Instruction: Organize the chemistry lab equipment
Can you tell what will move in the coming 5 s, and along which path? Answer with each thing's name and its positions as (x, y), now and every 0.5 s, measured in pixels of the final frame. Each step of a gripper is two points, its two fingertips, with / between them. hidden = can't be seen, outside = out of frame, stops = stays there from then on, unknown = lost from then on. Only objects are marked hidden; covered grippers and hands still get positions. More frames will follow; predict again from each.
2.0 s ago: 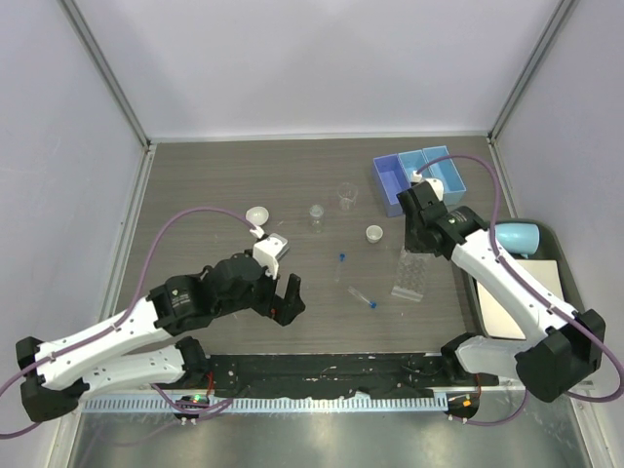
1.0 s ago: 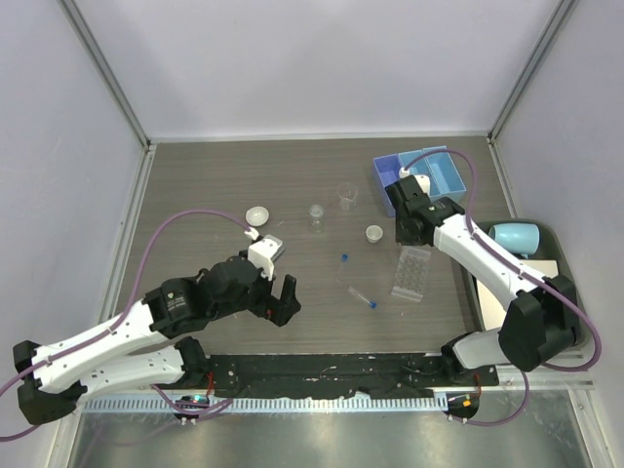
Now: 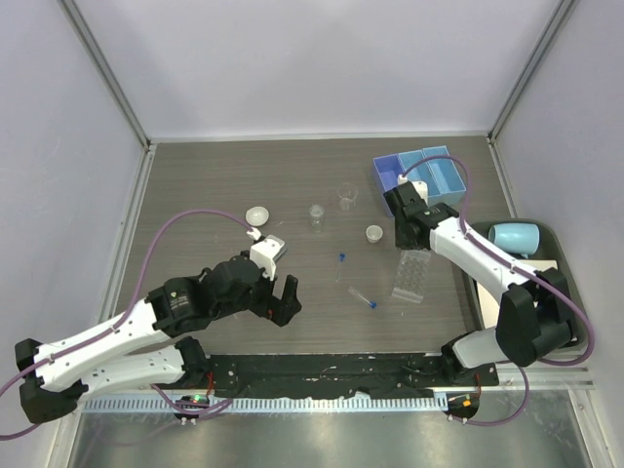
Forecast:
blue-capped test tube: (339, 268) (342, 268) (342, 268) (342, 268) hidden hidden hidden hidden hidden (334, 309) (339, 324)
robot's left gripper: (270, 287)/(300, 305) (270, 287)/(300, 305) (272, 289)/(303, 307) (288, 275)/(321, 291) (319, 265)/(352, 275) (323, 269)/(351, 277) (329, 271)/(341, 274) (330, 273)/(334, 274) (322, 284)/(326, 286) (322, 320)/(325, 323) (328, 332)/(329, 334)
robot's right gripper: (409, 244)/(410, 244) (406, 245)/(411, 245) (406, 245)/(416, 245) (409, 235)/(420, 235) (410, 249)/(421, 248) (413, 253)/(425, 252) (413, 254)/(424, 254) (408, 257)/(418, 257) (386, 286)/(394, 284) (369, 315)/(379, 310) (358, 318)/(365, 314)

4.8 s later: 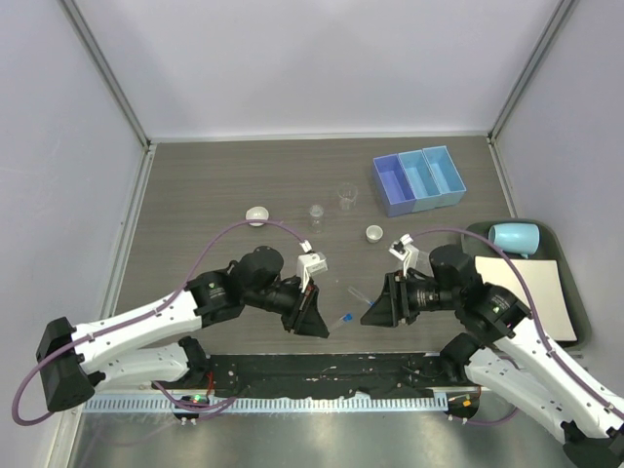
blue-capped test tube: (338, 324) (340, 325) (340, 326) (342, 320) (346, 309) hidden hidden hidden hidden hidden hidden
robot's left gripper: (327, 330)/(328, 333) (329, 333)/(330, 335) (328, 333)/(329, 336) (326, 328)/(331, 339) (302, 290)/(316, 299) (288, 292)/(303, 301) (289, 293)/(304, 302) stops
robot's right gripper: (362, 320)/(370, 317) (351, 319)/(357, 316) (346, 322)/(349, 320) (349, 317)/(351, 315) (374, 287)/(378, 286) (404, 270)/(409, 269) (418, 251)/(423, 251) (404, 254)/(409, 254) (404, 254)/(409, 254) (406, 256)/(411, 256) (403, 261)/(408, 261)

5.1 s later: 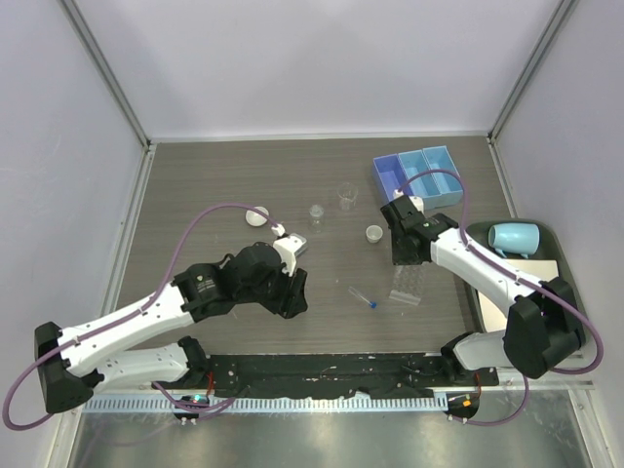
blue-capped test tube: (363, 297) (363, 297) (363, 297) (363, 297) (363, 297) hidden (364, 298) hidden (358, 295) (342, 303) (338, 307)
robot's left gripper: (293, 297)/(306, 306) (301, 300)/(313, 307) (323, 295)/(330, 300) (332, 285)/(348, 309) (350, 285)/(358, 316) (369, 283)/(373, 315) (367, 289)/(370, 317) (361, 293)/(365, 306) (356, 296)/(358, 302) (336, 306)/(338, 309) (336, 302)/(338, 305)
robot's right gripper: (402, 261)/(407, 261) (401, 263)/(413, 262) (399, 260)/(411, 259) (391, 270)/(405, 267) (406, 276)/(422, 273) (411, 285)/(427, 281) (410, 286)/(426, 282) (409, 284)/(424, 281) (406, 283)/(421, 280) (396, 288)/(410, 286) (372, 307)/(382, 304)

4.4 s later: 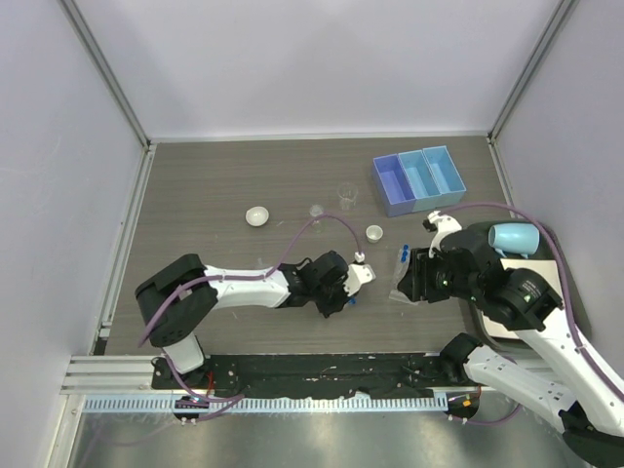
robot's left gripper: (339, 305)/(341, 308) (337, 301)/(339, 304) (333, 309)/(335, 312) (328, 315)/(330, 317) (326, 315)/(328, 318) (327, 315)/(329, 318) (303, 287)/(322, 307) (282, 285)/(308, 303) stops
robot's right gripper: (399, 286)/(413, 283) (375, 305)/(386, 302) (350, 310)/(358, 307) (336, 310)/(344, 306) (331, 310)/(336, 308) (331, 307)/(334, 306) (352, 288)/(357, 287) (392, 269)/(397, 269) (406, 263)/(412, 264) stops

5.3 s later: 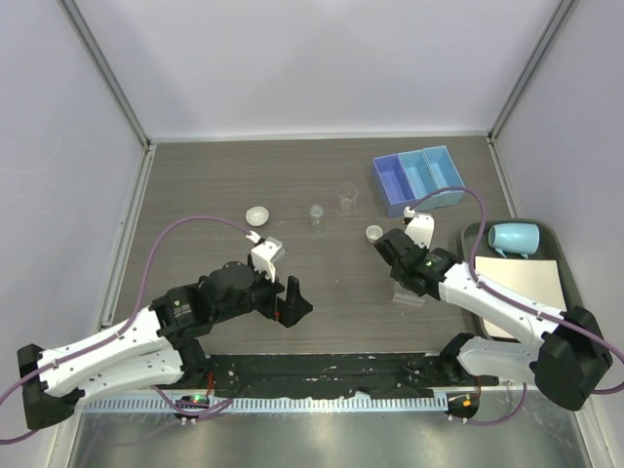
clear test tube rack: (411, 277) (412, 278) (412, 279) (412, 279) (412, 279) (412, 279) (423, 280) (430, 281) stops
robot's left gripper: (284, 288)/(311, 305) (285, 289)/(312, 306) (286, 290)/(314, 307) (285, 288)/(314, 304) (284, 292)/(312, 307) (283, 294)/(310, 310) (282, 295)/(309, 310) (279, 295)/(307, 310) (271, 281)/(303, 294) (258, 266)/(293, 273) (260, 274)/(293, 278)
robot's right gripper: (403, 267)/(408, 268) (402, 270)/(408, 271) (398, 266)/(415, 270) (371, 284)/(394, 285) (369, 297)/(395, 300) (370, 296)/(396, 300) (391, 283)/(417, 292) (388, 278)/(415, 287) (347, 246)/(378, 251) (359, 198)/(391, 206) (365, 181)/(395, 187)

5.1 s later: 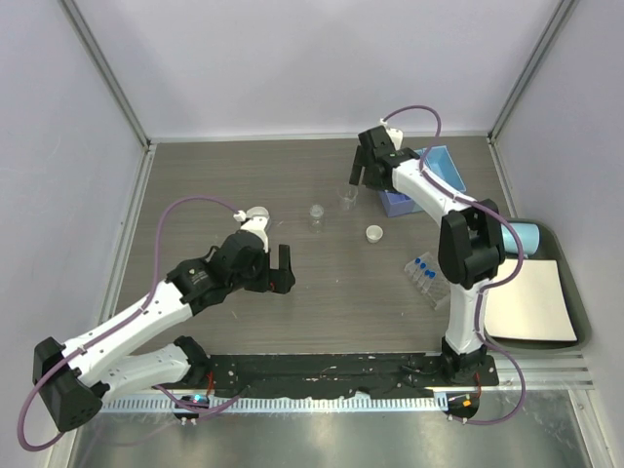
small glass beaker: (347, 196) (347, 196) (346, 199) (350, 190) (382, 171) (383, 177) (388, 177) (381, 187) (365, 192) (349, 202) (346, 205)
blue three-compartment organizer: (419, 180) (419, 180) (419, 180) (419, 180) (419, 180) (418, 180) (419, 180) (408, 183) (386, 181) (357, 188) (353, 190)
robot's right gripper: (360, 183)/(389, 189) (349, 192)/(372, 196) (353, 198)/(355, 199) (358, 189)/(361, 189) (391, 166)/(394, 167) (393, 173)/(396, 174) (399, 174)/(401, 175) (388, 183)/(390, 184) (366, 187)/(369, 188) (344, 199)/(347, 198) (343, 204)/(345, 204)

